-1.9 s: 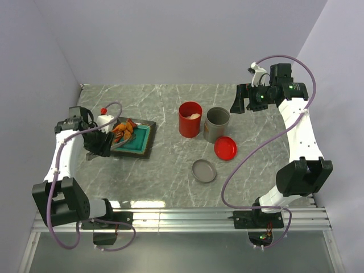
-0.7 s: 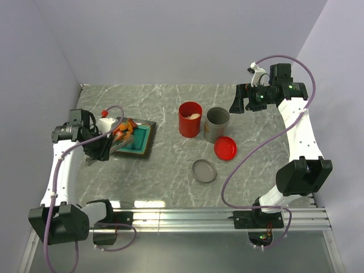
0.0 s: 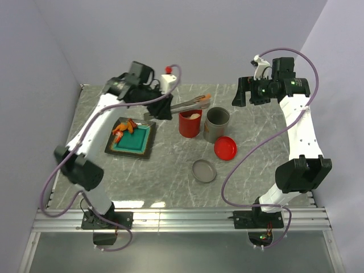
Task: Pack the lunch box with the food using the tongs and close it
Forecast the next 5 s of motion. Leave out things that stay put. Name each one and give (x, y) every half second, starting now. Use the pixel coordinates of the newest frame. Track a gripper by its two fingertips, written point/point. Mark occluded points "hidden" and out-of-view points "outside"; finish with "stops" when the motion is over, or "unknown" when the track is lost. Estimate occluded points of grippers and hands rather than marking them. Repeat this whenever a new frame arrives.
metal tongs: (179, 107) (197, 114) (186, 105) (132, 106) (110, 126) (101, 132) (103, 131) (104, 130) (110, 124) (136, 110) (182, 102)
orange food piece: (206, 98) (222, 108) hidden hidden hidden hidden hidden hidden hidden hidden hidden
orange fried drumstick: (121, 127) hidden hidden (121, 127) (121, 127) (121, 127) (120, 126) (119, 125) (127, 120) (155, 105) (204, 98)
robot's left gripper: (169, 114)/(172, 118) (186, 118)/(190, 123) (182, 107)/(188, 115) (115, 118)/(125, 123) (95, 142)/(104, 147) (90, 137)/(98, 143) (95, 133)/(100, 140) (94, 134)/(99, 139) (98, 130)/(102, 135) (125, 104)/(129, 110) (172, 105)/(175, 110)
robot's right gripper: (233, 103)/(249, 101) (234, 103)/(251, 101) (234, 103)/(251, 101) (232, 104)/(249, 101) (231, 105)/(247, 103) (230, 105)/(246, 103) (230, 106)/(245, 104) (230, 106)/(246, 104) (230, 106)/(245, 104) (230, 106)/(246, 104) (240, 100)/(256, 100)

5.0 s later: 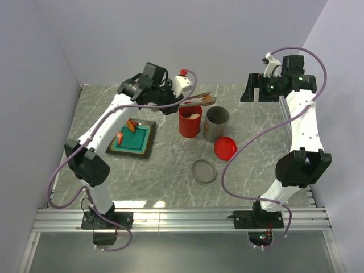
metal tongs: (185, 103) (199, 109) (166, 109) (122, 117) (111, 141) (106, 150) (106, 148) (105, 146) (105, 147) (104, 144) (127, 123)
orange fried drumstick: (207, 100) (219, 112) hidden hidden hidden hidden hidden hidden hidden hidden hidden
red-orange shrimp: (118, 137) hidden hidden (118, 137) (118, 137) (118, 136) (119, 134) (119, 134) (119, 134) (118, 129) (146, 109)
robot's left gripper: (174, 105)/(177, 111) (190, 112)/(194, 118) (182, 106)/(188, 115) (110, 123)/(119, 128) (102, 159)/(108, 161) (99, 158)/(106, 160) (98, 157)/(106, 159) (97, 153)/(104, 155) (97, 154)/(104, 157) (99, 155)/(104, 157) (114, 131)/(118, 133)

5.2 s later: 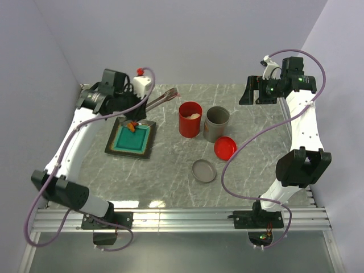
metal tongs: (150, 106) (183, 110) (165, 111) (126, 110) (116, 132) (118, 136) (120, 136) (119, 138) (123, 137) (164, 106) (197, 110)
red-orange shrimp: (173, 93) (208, 103) hidden hidden hidden hidden hidden hidden hidden hidden hidden
orange chicken wing: (130, 126) (130, 126) (130, 126) (130, 126) (130, 126) (131, 126) (131, 127) (132, 131) (140, 130) (188, 100) (218, 109)
robot's left gripper: (142, 114)/(146, 117) (178, 117)/(181, 120) (180, 114)/(185, 120) (116, 117)/(125, 119) (105, 140)/(117, 139) (109, 145)/(119, 144) (114, 145)/(122, 144) (114, 148)/(119, 148) (114, 147)/(119, 148) (157, 113)/(160, 116) (189, 117)/(192, 120)

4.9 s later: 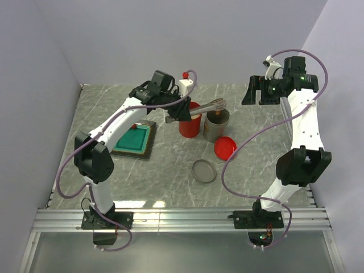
metal tongs: (197, 111) (187, 104) (129, 100) (113, 125) (110, 129) (112, 129) (117, 125) (162, 107) (191, 108) (180, 104) (145, 102)
dark red sausage piece: (130, 126) (130, 126) (130, 126) (130, 126) (130, 125) (132, 125) (141, 122) (191, 104) (219, 108) (218, 115) hidden
robot's left gripper: (188, 117)/(191, 119) (184, 108)/(190, 114) (116, 108)/(123, 114) (103, 129)/(109, 135) (102, 131)/(107, 137) (104, 136)/(106, 140) (108, 130)/(111, 134) (158, 106)/(160, 110) (183, 116)/(185, 119) (181, 108)/(186, 116) (124, 104)/(130, 108)

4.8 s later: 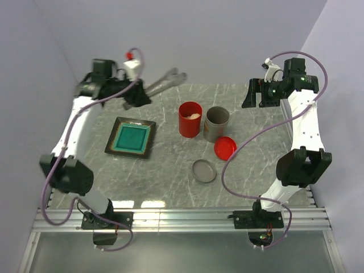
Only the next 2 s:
metal tongs: (155, 89) (122, 128) (122, 139) (123, 144) (123, 144)
robot's left gripper: (148, 97)/(153, 102) (114, 135)/(121, 138) (114, 149)/(122, 152) (111, 150)/(124, 157) (103, 114)/(119, 122)

